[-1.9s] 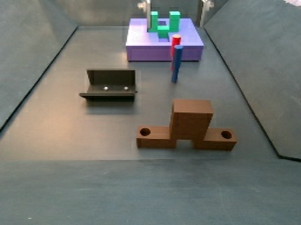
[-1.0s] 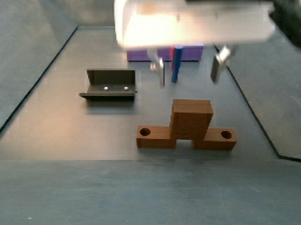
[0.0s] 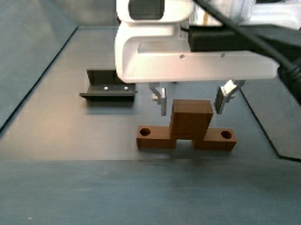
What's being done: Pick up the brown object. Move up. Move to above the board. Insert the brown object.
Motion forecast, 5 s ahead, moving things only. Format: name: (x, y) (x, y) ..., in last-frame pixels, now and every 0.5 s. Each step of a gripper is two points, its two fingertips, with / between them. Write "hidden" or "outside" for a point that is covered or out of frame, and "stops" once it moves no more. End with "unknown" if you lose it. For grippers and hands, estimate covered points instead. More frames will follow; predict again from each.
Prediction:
brown T-shaped block with two holes: (188, 127) (188, 127) (191, 126) (192, 124) (189, 122) (190, 119) (206, 60) (203, 16) hidden hidden hidden
gripper: (164, 111)/(214, 110) (167, 119)/(215, 120) (180, 118)/(201, 119) (180, 116)/(201, 115) (176, 113)/(197, 114) (179, 107)/(201, 107) (185, 63)/(213, 63) outside outside outside outside

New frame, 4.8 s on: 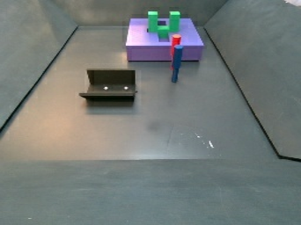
brown T-shaped block with two holes: hidden hidden hidden hidden (167, 2) (163, 4) (163, 4) (162, 6) stops

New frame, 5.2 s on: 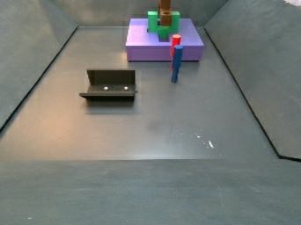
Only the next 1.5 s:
brown T-shaped block with two holes: (165, 8) (164, 12) (164, 17) (163, 22)
gripper: outside outside/(164, 1) (161, 3)/(162, 7) (160, 6)/(161, 10)

